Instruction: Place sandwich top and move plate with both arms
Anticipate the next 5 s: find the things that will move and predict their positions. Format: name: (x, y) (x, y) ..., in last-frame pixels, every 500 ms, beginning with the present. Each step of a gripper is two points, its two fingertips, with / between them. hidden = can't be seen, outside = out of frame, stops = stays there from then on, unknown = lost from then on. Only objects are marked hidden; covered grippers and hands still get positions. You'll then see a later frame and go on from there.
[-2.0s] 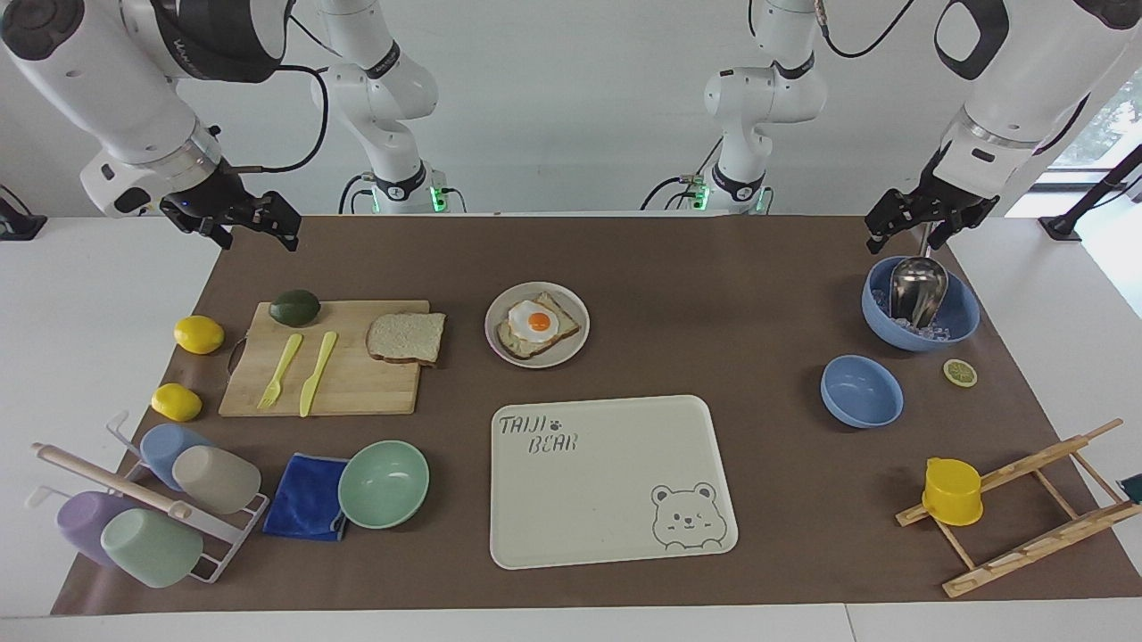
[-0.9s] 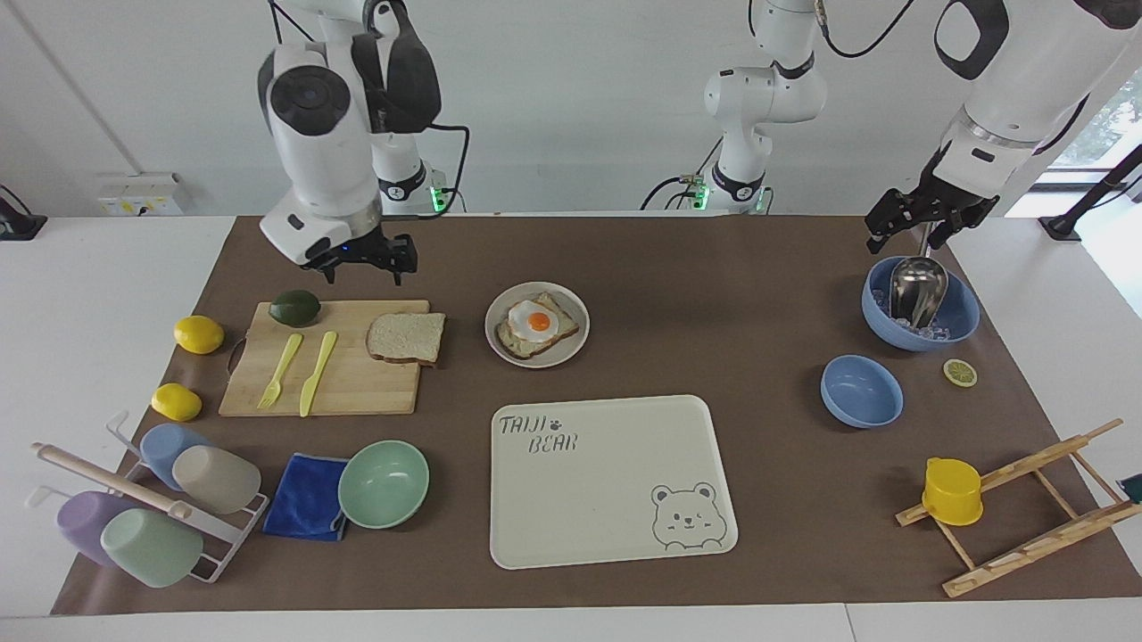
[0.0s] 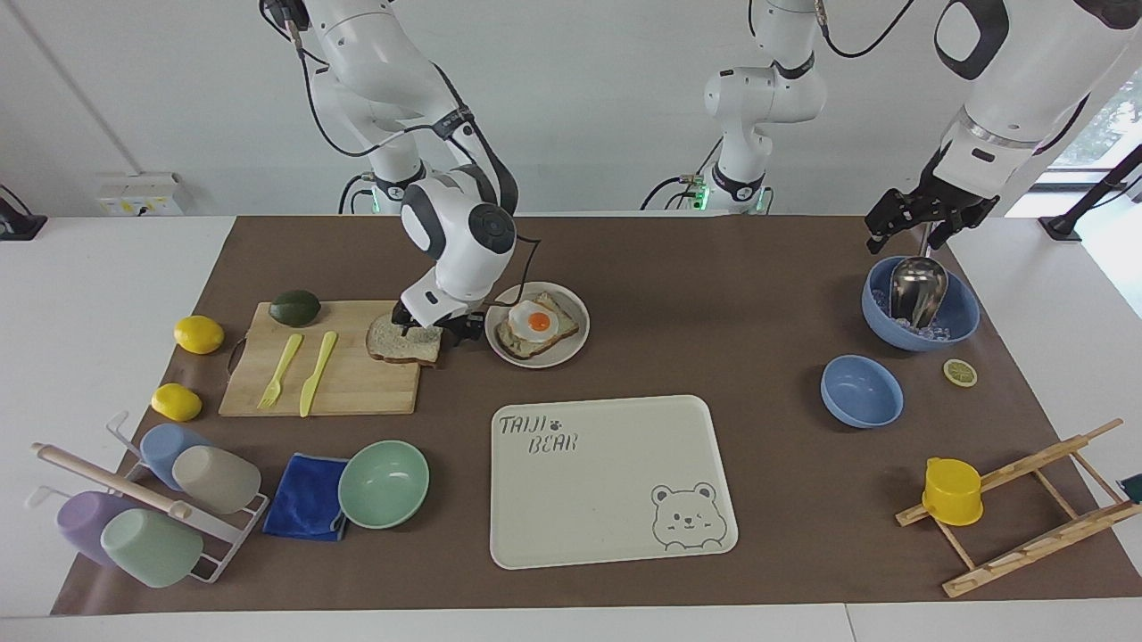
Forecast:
plain bread slice: (405, 337) (405, 337) (401, 337) (420, 335) (488, 321) (498, 324) (503, 321) (517, 320) (527, 323) stops
robot's left gripper: (878, 248)/(934, 243) (878, 248)/(934, 243) (878, 248)/(934, 243) (878, 248)/(934, 243) (877, 248)/(934, 243) (878, 248)/(934, 243) (881, 248)/(937, 243) (884, 248)/(939, 243) (866, 252)/(919, 249) (745, 279)/(793, 278) (620, 308)/(665, 309)
robot's right gripper: (405, 332)/(452, 341) (406, 336)/(452, 345) (405, 339)/(438, 345) (408, 339)/(415, 341) (485, 313)/(489, 314) (499, 318)/(503, 318) (513, 312)/(517, 313) (524, 319)/(533, 320) (526, 320)/(570, 322) (501, 292)/(556, 296) (339, 239)/(399, 247)

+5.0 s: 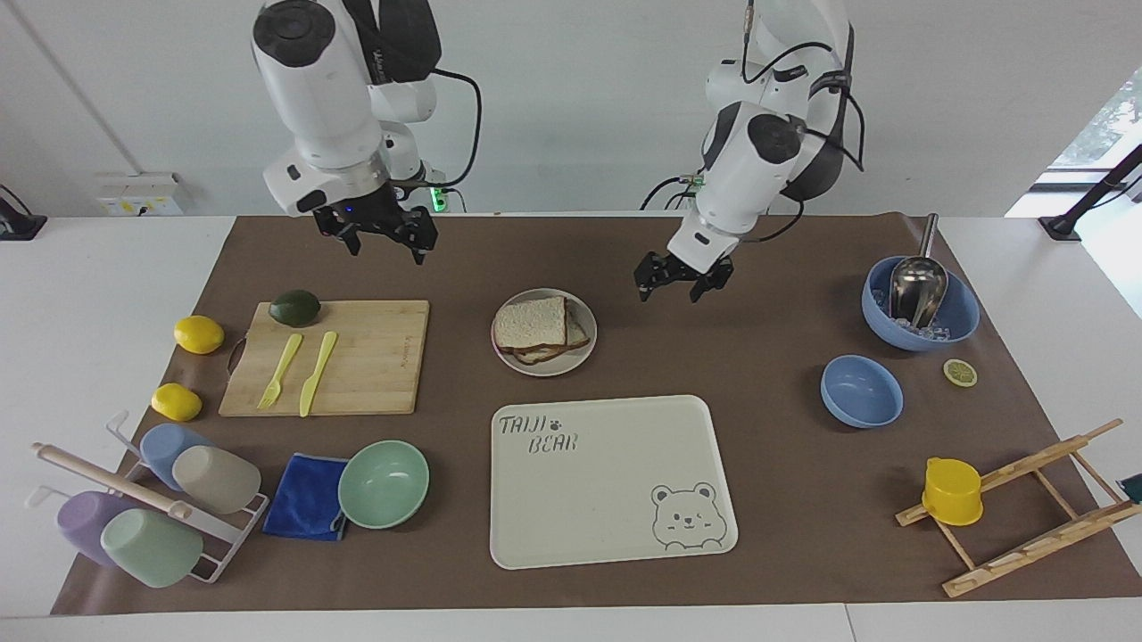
plain bread slice: (532, 323) (532, 323) (532, 323) (532, 323) (531, 323) (533, 328) (565, 353) (625, 404) (618, 461) (593, 462) (592, 465)
round white plate: (544, 332) (544, 332) (544, 332) (544, 332) (544, 332) (547, 336) (581, 359) (638, 408) (630, 467) (606, 466) (603, 469)
bread slice with fried egg: (544, 332) (544, 332) (544, 332) (544, 332) (544, 332) (547, 336) (581, 361) (639, 411) (630, 470) (606, 469) (605, 472)
robot's left gripper: (628, 304)/(673, 306) (592, 330)/(636, 332) (586, 332)/(619, 334) (587, 332)/(610, 334) (589, 333)/(598, 333) (591, 332)/(593, 333) (631, 344)/(633, 344) (704, 387)/(706, 386) (688, 442)/(689, 441) (659, 445)/(661, 445) (652, 445)/(680, 439)
robot's right gripper: (350, 245)/(410, 254) (284, 227)/(345, 230) (291, 240)/(351, 241) (291, 241)/(350, 243) (268, 244)/(329, 245) (245, 240)/(305, 242) (233, 240)/(294, 243) stops

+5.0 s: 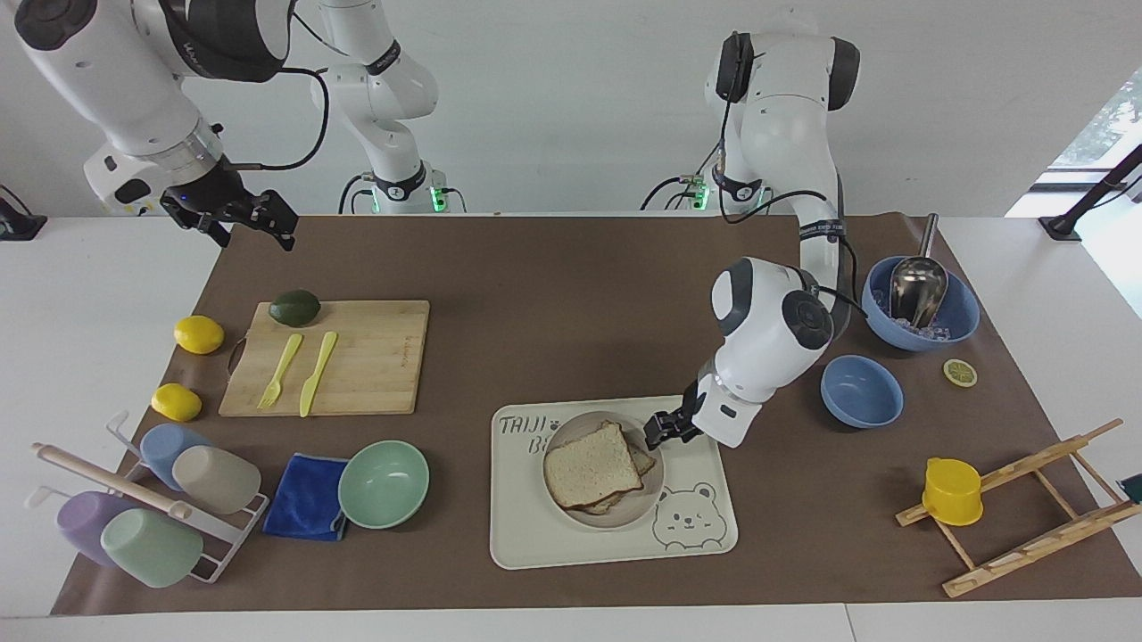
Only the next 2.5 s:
robot's left gripper: (652, 445)/(682, 439) (741, 418)/(784, 406) (822, 324)/(870, 315) (859, 223)/(915, 218) (857, 194)/(913, 191) (853, 238)/(908, 234)

